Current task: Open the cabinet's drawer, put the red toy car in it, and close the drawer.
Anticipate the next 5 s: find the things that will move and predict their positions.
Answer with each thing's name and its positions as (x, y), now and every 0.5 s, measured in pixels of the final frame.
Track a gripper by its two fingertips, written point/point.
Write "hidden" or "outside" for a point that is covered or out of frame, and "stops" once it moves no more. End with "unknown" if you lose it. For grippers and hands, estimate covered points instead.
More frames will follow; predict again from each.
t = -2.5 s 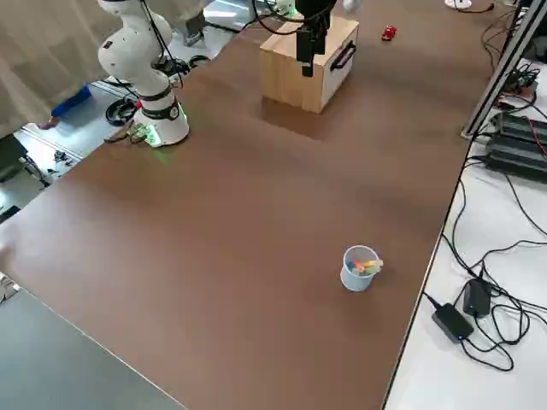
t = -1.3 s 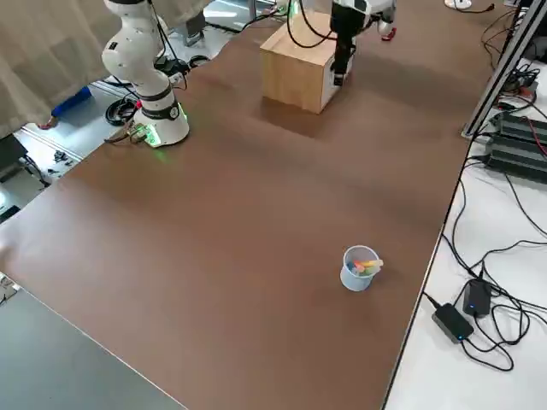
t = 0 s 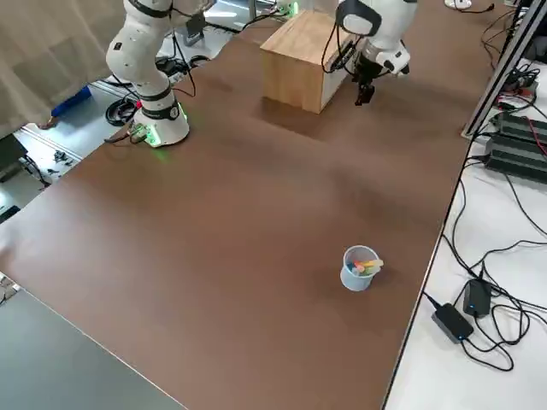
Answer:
robot's left gripper: outside (359, 15)/(359, 15) (353, 24)/(354, 24) stops
robot's right gripper: (358, 103)/(355, 81) (357, 102)/(354, 78) (362, 80)/(353, 57) (357, 78)/(350, 56) (358, 75)/(354, 51) (352, 77)/(349, 55) (346, 76)/(345, 55) (345, 73)/(344, 56) (342, 68)/(342, 59) stops

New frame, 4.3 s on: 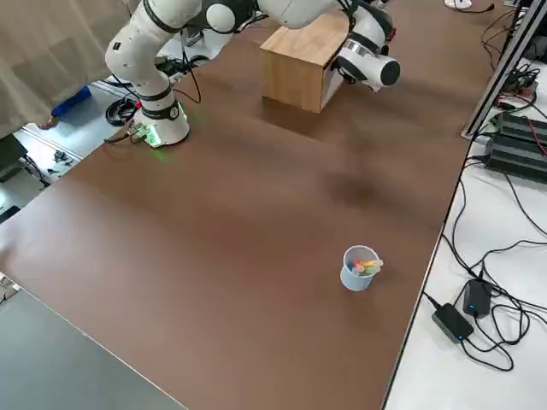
wooden drawer with white front and black handle: (322, 55) (322, 55) (325, 56) (330, 57) (337, 60) (344, 62) (351, 64) (354, 66) stops
robot's right gripper: (342, 65)/(342, 59) (342, 64)/(342, 59) (345, 65)/(345, 60) (354, 67)/(354, 62) (361, 69)/(361, 64) (370, 72)/(370, 66) (374, 73)/(375, 67) (377, 73)/(377, 68) (378, 78)/(379, 70) (379, 83)/(382, 65) (382, 85)/(387, 59)

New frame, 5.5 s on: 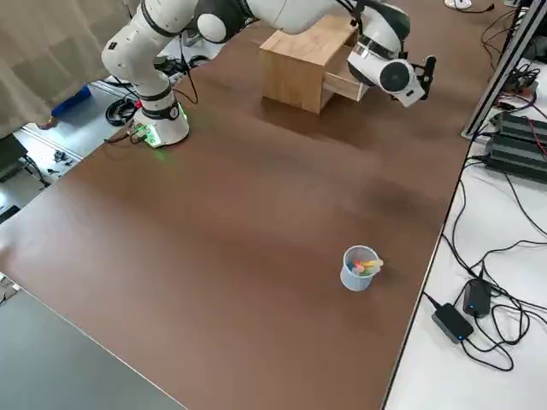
robot's left gripper: (355, 20)/(355, 20) (377, 8)/(381, 1) outside outside outside outside (408, 3)/outside (403, 16)/(387, 11) (401, 24)/(385, 19) (400, 27)/(384, 22) (396, 29)/(389, 26)
robot's right gripper: (398, 89)/(403, 62) (404, 105)/(408, 77) (402, 124)/(403, 95) (391, 131)/(392, 102) (382, 148)/(388, 121) (374, 150)/(384, 123) (369, 139)/(382, 116) (348, 110)/(363, 89) (315, 91)/(332, 71) (309, 82)/(326, 63) (304, 74)/(322, 55)

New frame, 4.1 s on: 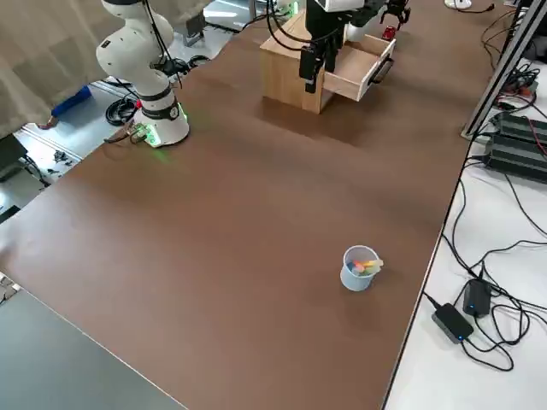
red toy car: (389, 33) (389, 33) (389, 33) (393, 27) (400, 17) (404, 9) (399, 9) (385, 20) (372, 33) (366, 43) (359, 52)
robot's left gripper: (401, 25)/(385, 20) (399, 28)/(385, 22) (396, 29)/(389, 26) (402, 26)/(395, 24) (413, 11)/(405, 8) (414, 3)/(404, 1) (409, 3)/(399, 1) (398, 12)/(388, 9) (379, 31)/(370, 27) (374, 40)/(365, 36) (368, 50)/(359, 45)
robot's right gripper: (312, 91)/(329, 72) (307, 78)/(324, 59) (304, 74)/(322, 55) (304, 75)/(323, 55) (303, 75)/(322, 54) (305, 73)/(323, 52) stops

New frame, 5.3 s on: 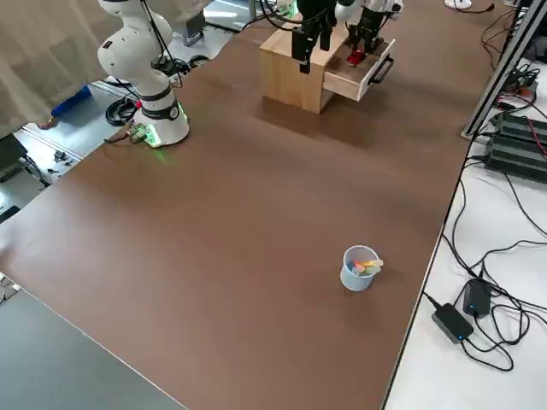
robot's left gripper: (364, 55)/(355, 50) (365, 57)/(354, 51) (370, 54)/(351, 45) (375, 38)/(356, 29) (399, 17)/(380, 9) outside outside outside outside outside outside
robot's right gripper: (306, 72)/(325, 51) (306, 72)/(325, 51) (306, 72)/(325, 50) (309, 71)/(326, 50) (322, 80)/(335, 59) (340, 90)/(348, 70) (357, 86)/(362, 66) (372, 89)/(378, 68) (383, 89)/(391, 71) (381, 80)/(383, 76) (379, 72)/(379, 72)

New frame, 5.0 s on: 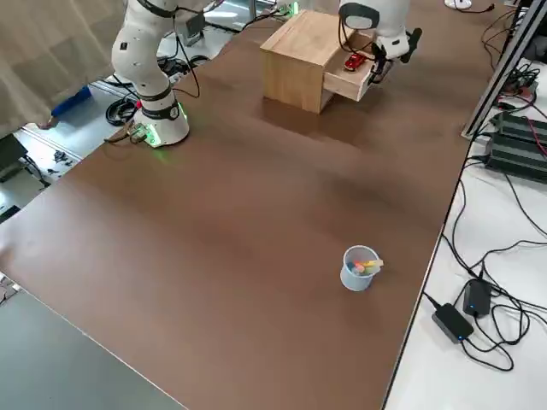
red toy car: (355, 61) (355, 61) (355, 61) (352, 60) (347, 58) (344, 57) hidden hidden hidden hidden hidden
wooden drawer with white front and black handle: (356, 67) (356, 67) (356, 67) (353, 66) (348, 64) (342, 62) (332, 58) (326, 56) stops
robot's right gripper: (379, 72)/(379, 72) (380, 75)/(380, 75) (377, 72)/(377, 72) (375, 72)/(376, 71) (370, 69)/(370, 69) (359, 65)/(359, 65) (349, 62)/(349, 62) (342, 60)/(342, 60) (337, 58)/(337, 58) (338, 58)/(339, 56) (363, 62)/(366, 57)

